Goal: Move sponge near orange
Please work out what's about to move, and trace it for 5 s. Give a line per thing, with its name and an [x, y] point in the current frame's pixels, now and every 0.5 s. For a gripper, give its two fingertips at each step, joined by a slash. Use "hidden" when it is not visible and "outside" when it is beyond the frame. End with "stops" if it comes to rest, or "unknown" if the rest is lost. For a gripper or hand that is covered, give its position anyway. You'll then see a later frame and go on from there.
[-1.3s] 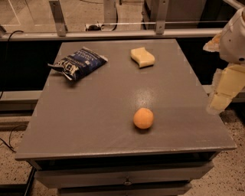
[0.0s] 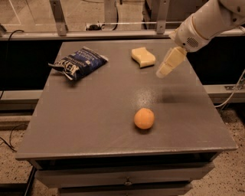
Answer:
yellow sponge: [143, 57] [143, 57] [143, 57] [144, 57] [146, 57] [148, 57] [154, 59] [156, 69] [162, 80] [168, 87] [171, 96]
robot gripper: [160, 75]/[170, 35] [149, 71]/[159, 40] [138, 67]/[147, 46] [133, 64]/[141, 49] [138, 63]/[145, 51] [142, 62]/[148, 52] [148, 64]/[154, 53] [152, 75]/[156, 62] [159, 87]/[161, 71] [166, 95]/[165, 78] [170, 104]/[167, 86]

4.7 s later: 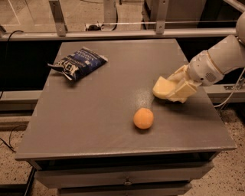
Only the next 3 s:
yellow sponge: [170, 90] [172, 98] [171, 105] [171, 108] [172, 111] stops
robot gripper: [169, 98]/[167, 81] [171, 107]/[167, 89] [171, 114]/[164, 95] [171, 119]/[163, 98] [174, 124]/[163, 100] [190, 129]/[170, 86] [207, 122]/[188, 71]

